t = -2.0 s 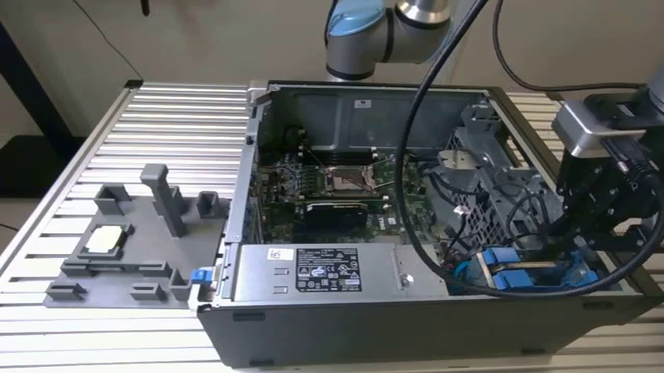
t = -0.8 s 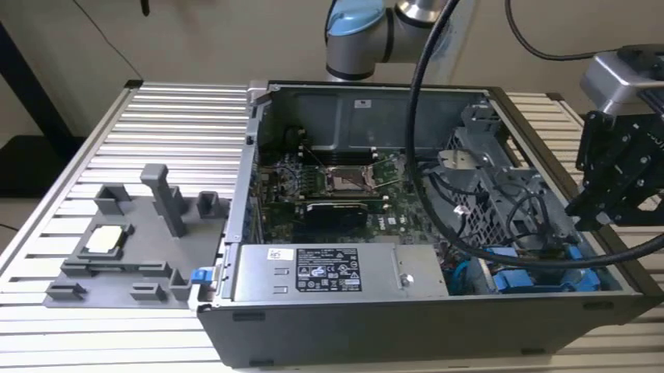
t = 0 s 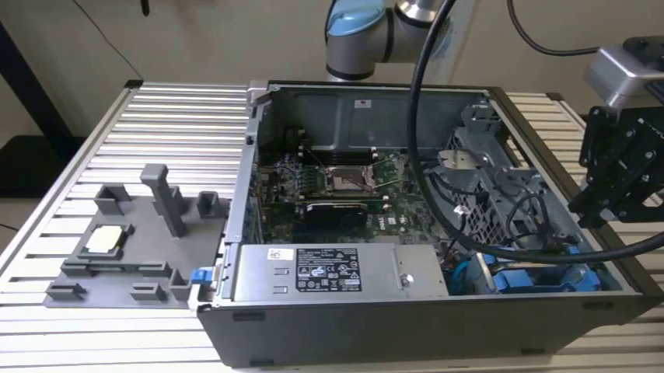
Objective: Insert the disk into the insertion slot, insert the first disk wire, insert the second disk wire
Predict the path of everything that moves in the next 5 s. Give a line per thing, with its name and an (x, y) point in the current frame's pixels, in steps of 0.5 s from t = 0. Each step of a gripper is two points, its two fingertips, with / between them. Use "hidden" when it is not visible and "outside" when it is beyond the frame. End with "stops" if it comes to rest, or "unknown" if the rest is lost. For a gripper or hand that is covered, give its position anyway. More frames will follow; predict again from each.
gripper: (580, 207)/(589, 221) (577, 203)/(586, 216) (569, 193)/(577, 205) (561, 183)/(569, 195) (555, 176)/(563, 187) (549, 174)/(556, 185) (538, 175)/(544, 186) (529, 176)/(536, 187) (521, 177)/(528, 189) (514, 179)/(521, 190) (510, 179)/(517, 190)

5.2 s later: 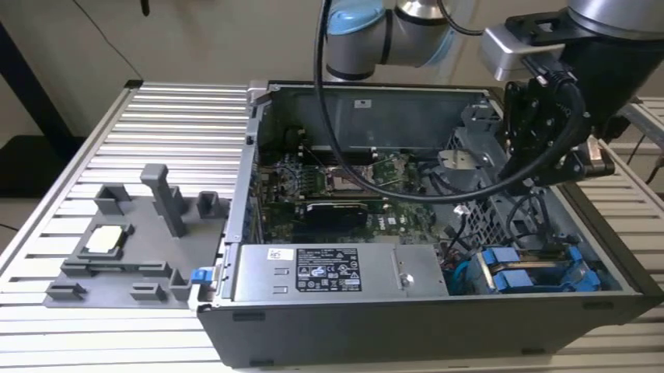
gripper: (509, 179)/(516, 190) (504, 179)/(512, 191) (491, 181)/(498, 193) (486, 183)/(493, 195) (485, 185)/(491, 196) (483, 187)/(490, 198) (482, 187)/(488, 198) (480, 187)/(486, 199) (476, 188)/(482, 200) stops

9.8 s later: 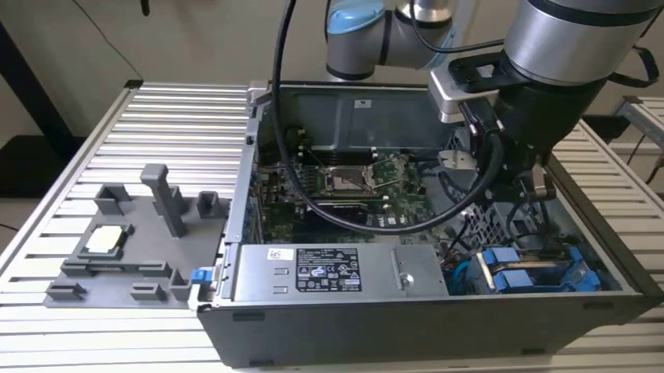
black disk cable with connector: (463, 192) (468, 195) (473, 198) (477, 201) (482, 204) (486, 205) (489, 205) (491, 204) stops
gripper: (481, 195)/(483, 199) (489, 199)/(492, 204) (499, 205)/(501, 209) (507, 212)/(510, 216) (514, 221)/(516, 226) (518, 225)/(521, 229) (525, 225)/(528, 230) (530, 227)/(533, 232) stops

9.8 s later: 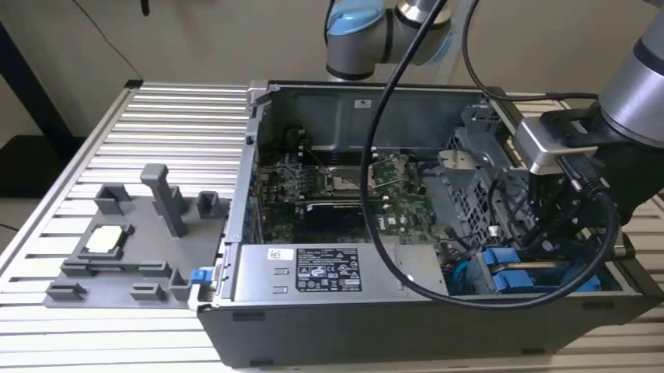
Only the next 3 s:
gripper: (533, 244)/(536, 248) (533, 244)/(536, 249) (533, 243)/(536, 249) (534, 237)/(541, 248) (541, 230)/(548, 241) (548, 221)/(555, 232) (554, 214)/(561, 225)

